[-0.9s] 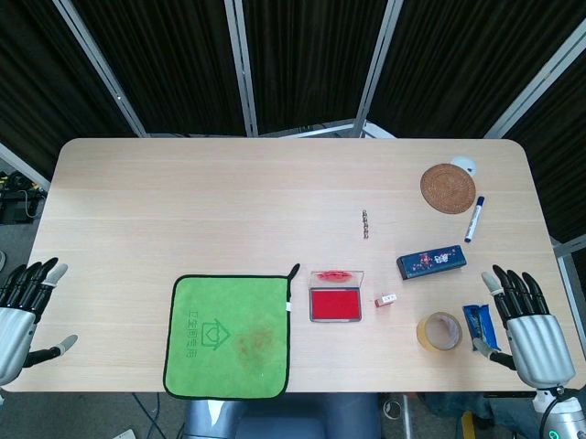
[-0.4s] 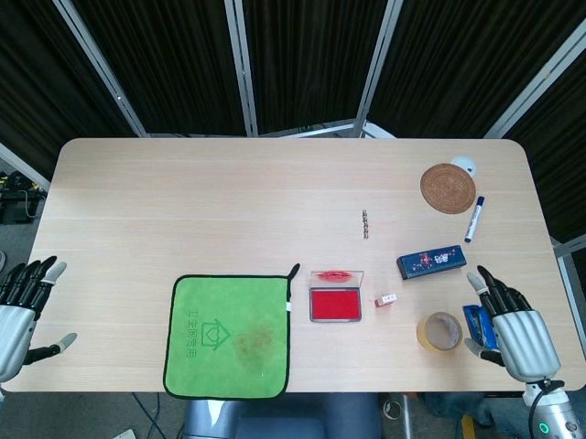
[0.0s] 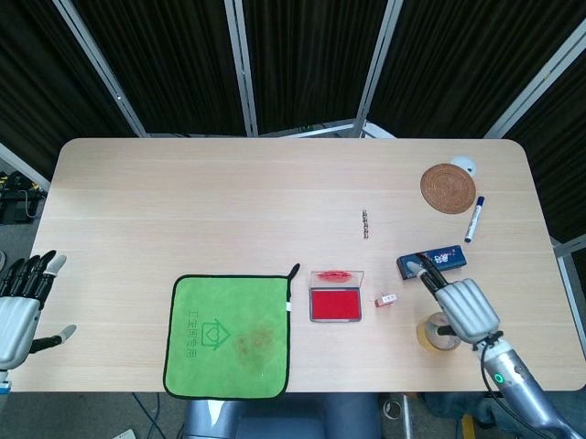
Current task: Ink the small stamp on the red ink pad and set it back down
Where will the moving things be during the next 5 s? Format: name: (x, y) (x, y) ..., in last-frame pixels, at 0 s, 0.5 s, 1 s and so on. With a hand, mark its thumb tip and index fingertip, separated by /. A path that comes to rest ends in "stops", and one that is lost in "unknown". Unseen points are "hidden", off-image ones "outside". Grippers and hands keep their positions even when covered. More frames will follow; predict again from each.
small white and red stamp: (385, 300) (385, 300) (385, 300) (385, 300) (384, 297) (356, 301) (331, 301) (330, 303) (333, 301) (336, 301) (354, 295)
left robot hand: (74, 327)/(64, 257) (82, 324)/(74, 255) (87, 323)/(82, 255) stops
right robot hand: (428, 325)/(409, 264) (394, 314)/(377, 280) (391, 307)/(376, 286) (386, 305)/(377, 292) (383, 302)/(377, 291) (356, 306)/(348, 295) (332, 305)/(323, 294) (330, 307)/(322, 296) (333, 306)/(325, 295) (336, 306)/(328, 295) (352, 300)/(347, 288)

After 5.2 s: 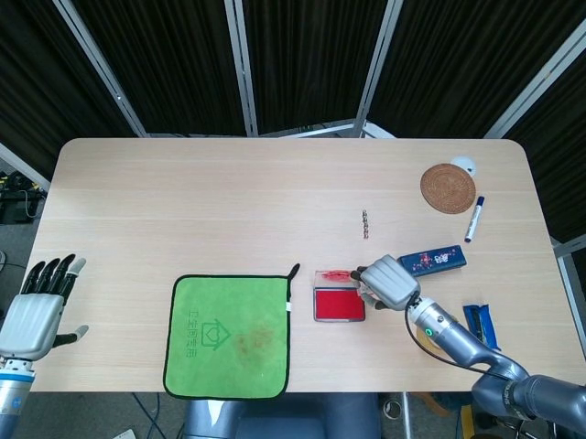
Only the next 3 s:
small white and red stamp: (365, 290) (385, 294) stops
left robot hand: (87, 327)/(84, 260) (88, 328)/(87, 261) (88, 328)/(86, 261) (88, 329)/(86, 261) (85, 329)/(81, 261) (78, 330)/(70, 261) (73, 331)/(62, 261)
right robot hand: (363, 295)/(359, 284) (383, 299)/(377, 288) (387, 302)/(379, 288) (393, 301)/(379, 279) (415, 304)/(411, 263) (454, 321)/(464, 256) (470, 325)/(481, 258)

